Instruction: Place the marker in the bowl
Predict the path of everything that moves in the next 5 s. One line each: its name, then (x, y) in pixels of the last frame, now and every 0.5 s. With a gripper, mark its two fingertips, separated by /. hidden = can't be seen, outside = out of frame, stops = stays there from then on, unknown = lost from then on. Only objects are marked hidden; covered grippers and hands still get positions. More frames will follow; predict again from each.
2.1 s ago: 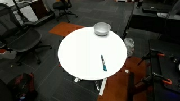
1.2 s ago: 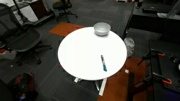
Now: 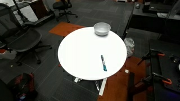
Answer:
gripper: (145, 4)/(146, 10) (154, 9)/(150, 17) (160, 16)/(149, 27) (150, 30)/(135, 39) (137, 40)/(121, 48) (130, 48)/(115, 54) (124, 52)/(109, 57) (118, 51)/(104, 56) (114, 52)/(101, 57) (113, 57)/(101, 61) (113, 56)/(101, 60)

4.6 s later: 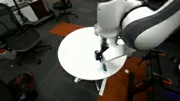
teal marker: (104, 63) (104, 63) (104, 63) (104, 63) (103, 63) (103, 63) (104, 57) (106, 50) (108, 42) (110, 32) (111, 26)
gripper: (113, 57)/(101, 61) (113, 55)/(101, 59) (112, 56)/(100, 59) (110, 58)/(98, 61) (109, 60)/(98, 62) (104, 61)/(99, 62) (103, 61)/(100, 61) (104, 52)/(102, 53) (108, 41)/(105, 41) (110, 31)/(108, 32) (111, 24)/(109, 25)

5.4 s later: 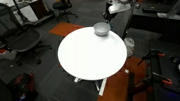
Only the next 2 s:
teal marker: (109, 23) (105, 24) (102, 30) (100, 30) (100, 30)
gripper: (109, 22)/(107, 23) (105, 23)/(103, 23) (105, 23)/(101, 24) (107, 21)/(99, 23) (107, 21)/(99, 23)

